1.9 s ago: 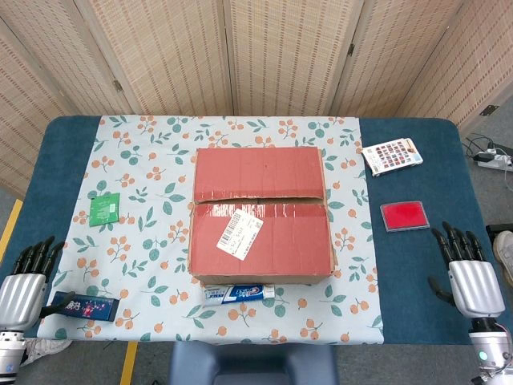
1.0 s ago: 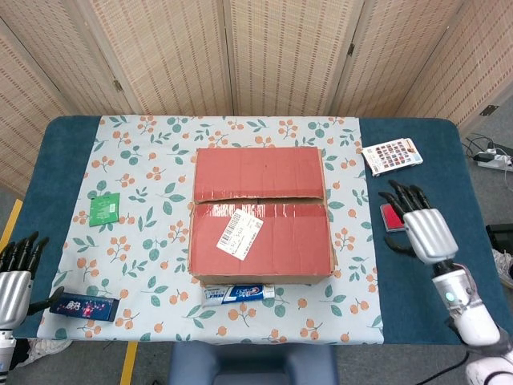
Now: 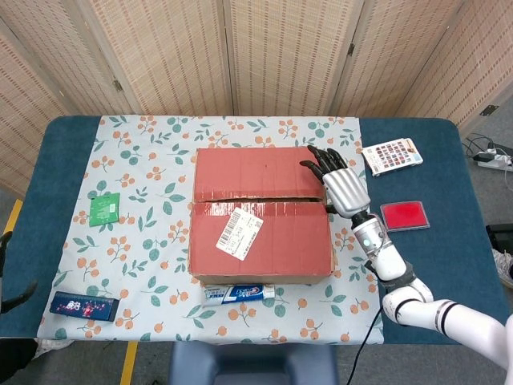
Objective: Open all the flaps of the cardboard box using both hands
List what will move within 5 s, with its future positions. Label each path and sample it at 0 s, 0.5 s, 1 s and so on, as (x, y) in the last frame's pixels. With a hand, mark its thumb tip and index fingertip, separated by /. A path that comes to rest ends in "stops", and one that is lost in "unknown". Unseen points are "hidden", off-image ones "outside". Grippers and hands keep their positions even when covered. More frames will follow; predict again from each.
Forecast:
left robot hand: (35, 283)/(11, 233) (31, 283)/(4, 233) (22, 280)/(0, 233) (24, 281)/(0, 233) (45, 286)/(21, 233) (55, 285)/(32, 231) (51, 285)/(26, 231) (47, 284)/(22, 230) (49, 285)/(24, 231) (53, 284)/(29, 232) (57, 283)/(34, 231)
right robot hand: (322, 207)/(301, 163) (298, 176)/(286, 128) (305, 118)/(302, 75) (333, 95)/(337, 49) (313, 149)/(311, 113) (329, 201)/(324, 172) (324, 212)/(318, 185) (312, 212)/(305, 187) (305, 217)/(294, 188) (305, 233)/(289, 196) (303, 288)/(277, 240)

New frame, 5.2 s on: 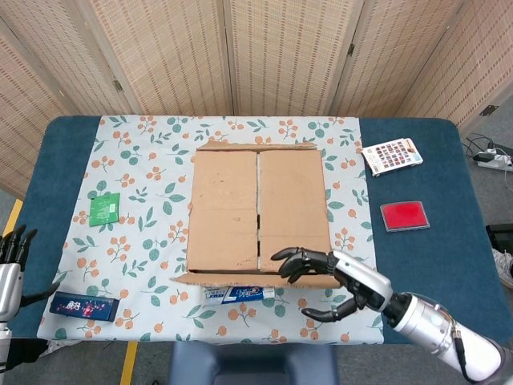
red cardboard box: (260, 216) (260, 225) (260, 225) (260, 225) (260, 225) (261, 225) (268, 225) stops
left robot hand: (59, 283)/(36, 230) (55, 281)/(36, 232) (47, 278)/(33, 235) (38, 274)/(27, 235) (36, 272)/(23, 233) (36, 271)/(22, 230) (40, 271)/(28, 230) (48, 272)/(37, 231) (64, 270)/(59, 233) (115, 261)/(128, 240) (184, 239)/(200, 239)
right robot hand: (302, 310)/(272, 257) (291, 317)/(272, 275) (272, 263)/(278, 247) (245, 237)/(257, 227) (241, 233)/(253, 225) (250, 233)/(261, 226) (265, 221)/(277, 218) (328, 216)/(344, 211) (410, 233)/(429, 221) (460, 271)/(470, 244) (478, 285)/(487, 260)

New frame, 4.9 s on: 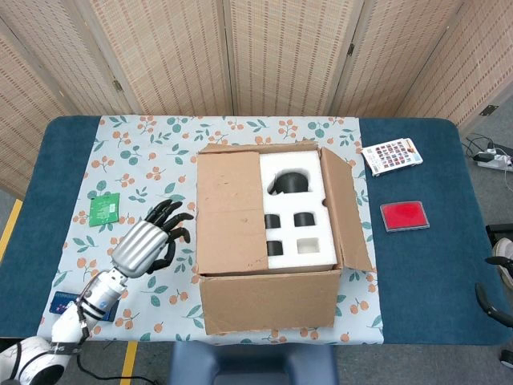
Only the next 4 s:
left robot hand: (172, 241)/(188, 241) (231, 229)/(244, 233) (256, 221)/(268, 226) (261, 218)/(267, 227) (258, 214)/(264, 224) (249, 210)/(255, 217) (230, 196)/(237, 199) (190, 178)/(195, 179) (160, 172)/(165, 171)

